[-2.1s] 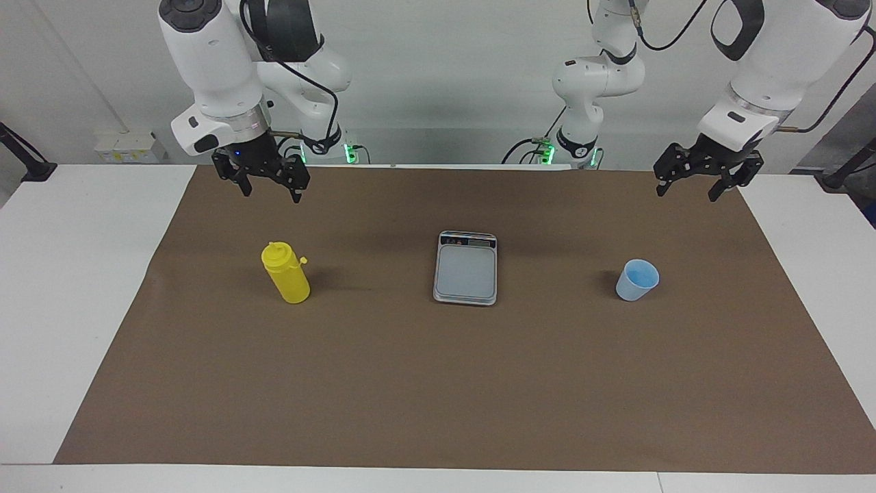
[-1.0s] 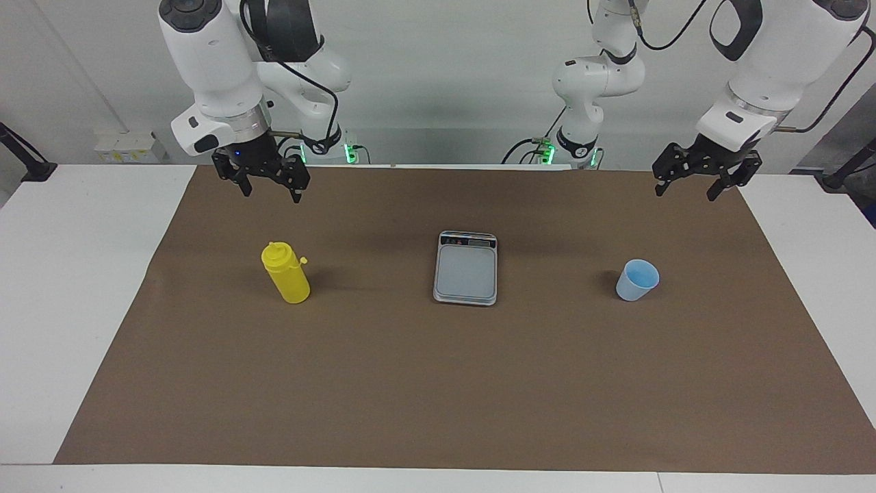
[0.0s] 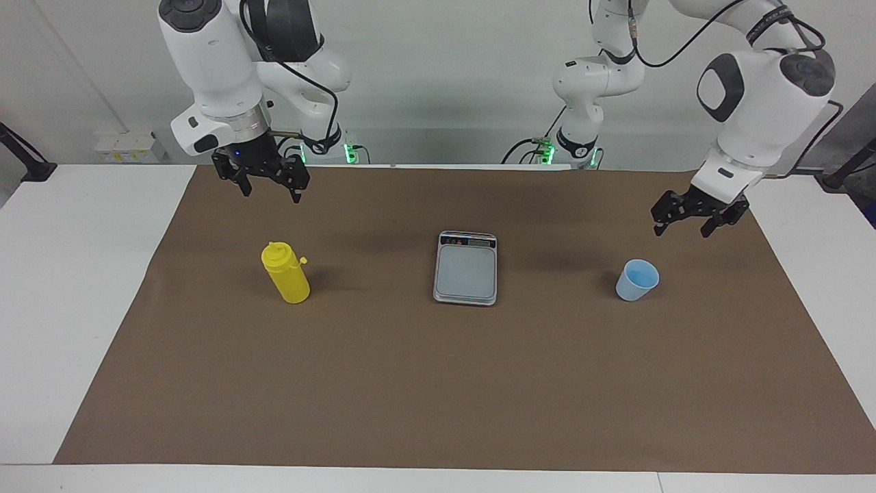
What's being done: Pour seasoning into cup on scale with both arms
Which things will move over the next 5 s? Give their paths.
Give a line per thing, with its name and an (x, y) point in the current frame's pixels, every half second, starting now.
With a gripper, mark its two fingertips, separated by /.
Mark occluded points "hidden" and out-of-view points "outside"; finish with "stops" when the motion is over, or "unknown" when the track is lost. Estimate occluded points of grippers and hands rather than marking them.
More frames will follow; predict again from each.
blue plastic cup: (637, 279) (637, 279) (637, 279) (637, 279) (639, 281) (617, 271) (515, 255) (468, 259) stops
robot's left gripper: (661, 234)/(705, 234) (654, 261)/(691, 257) (646, 271)/(681, 264) (641, 280)/(666, 275) (654, 282)/(656, 282) (627, 273)/(629, 273) (530, 260)/(531, 260) (481, 263)/(483, 262) (484, 268)/(486, 267) (482, 270)/(511, 266) (567, 251)/(611, 249)

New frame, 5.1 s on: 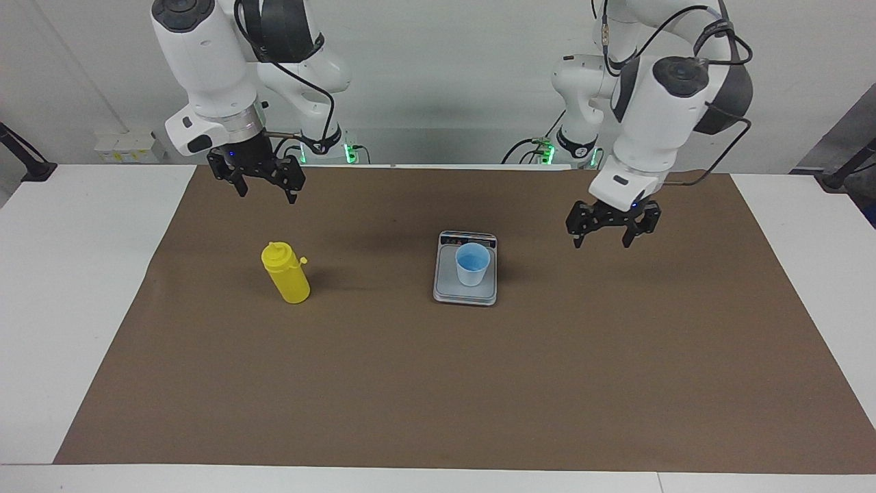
yellow squeeze bottle: (286, 273) (286, 273) (286, 273) (286, 273) (286, 273) (288, 272) (288, 271) (290, 271) (316, 269) (347, 272) (365, 281)
robot's left gripper: (580, 247)/(625, 245) (646, 214)/(692, 216) (651, 196)/(699, 200) (651, 189)/(700, 193) stops
robot's right gripper: (246, 193)/(291, 200) (223, 210)/(264, 220) (231, 253)/(254, 276) (240, 267)/(251, 295) (263, 270)/(272, 299) (283, 259)/(294, 287) (290, 266)/(296, 286) (288, 266)/(293, 285) (315, 264)/(317, 286) (357, 264)/(358, 286) (357, 275)/(361, 295)

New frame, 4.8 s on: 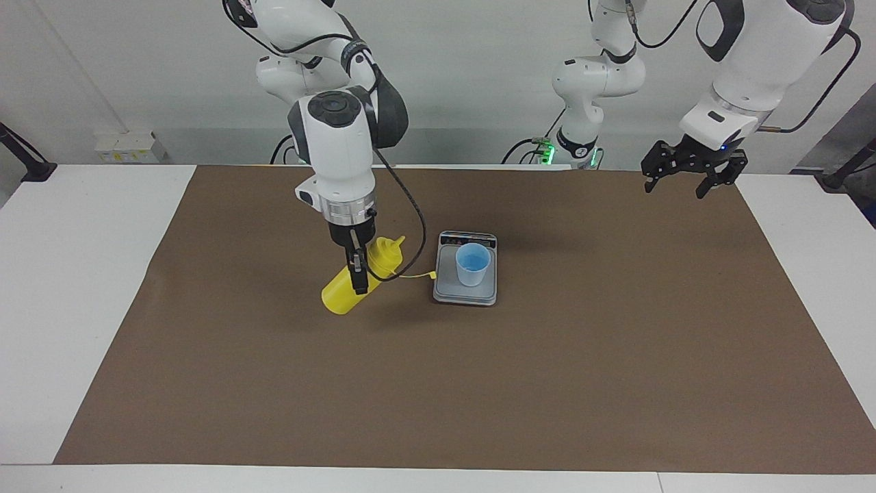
yellow squeeze bottle: (361, 275) (370, 288) (389, 299) (409, 311) (423, 314) (427, 310) (432, 300) (434, 297) (432, 297) (430, 297) (419, 294)
robot's right gripper: (358, 271)/(361, 291) (363, 283)/(368, 301) (381, 294)/(391, 311) (401, 305)/(414, 321) (415, 308)/(432, 323) (419, 305)/(437, 319) (424, 295)/(443, 308) (424, 293)/(445, 306) (423, 294)/(443, 306) (422, 294)/(442, 306) (412, 292)/(430, 305)

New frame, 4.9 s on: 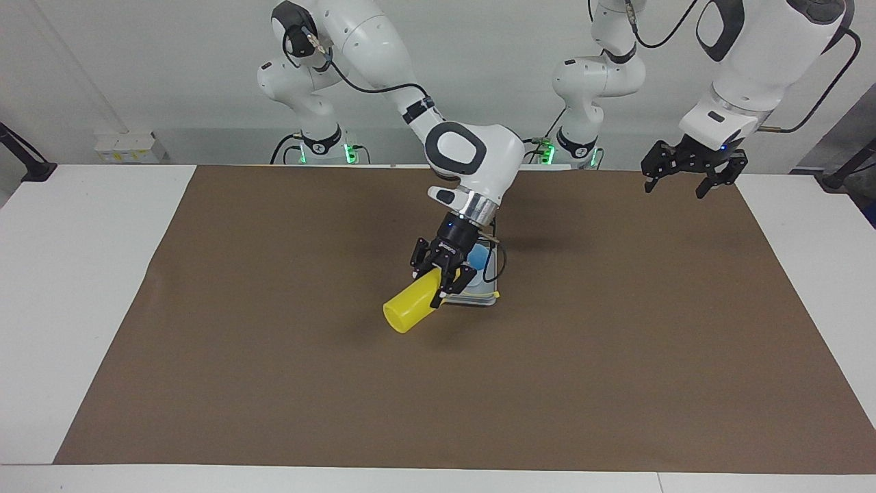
yellow squeeze bottle: (422, 296) (401, 282) (391, 273) (387, 272) (376, 274) (352, 275) (327, 277) (307, 275) (290, 273) (282, 274) (283, 277)
robot's right gripper: (415, 293)/(433, 306) (395, 275)/(405, 292) (387, 268)/(391, 287) (386, 267)/(384, 288) (375, 269)/(371, 292) (349, 271)/(344, 295) (331, 271)/(324, 294) (313, 269)/(305, 292) (301, 267)/(294, 289) (288, 266)/(282, 287) (287, 260)/(279, 290)

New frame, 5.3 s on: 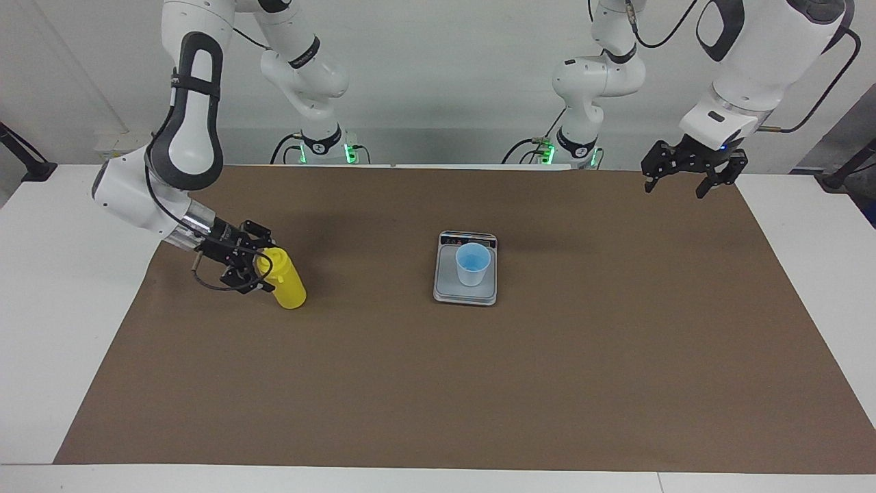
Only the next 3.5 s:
robot's right gripper: (282, 256)/(274, 289) (257, 245)/(254, 274) (252, 235)/(272, 257) (259, 222)/(294, 240) (264, 201)/(308, 214) (268, 190)/(313, 198) (261, 195)/(307, 200) (257, 197)/(305, 202)

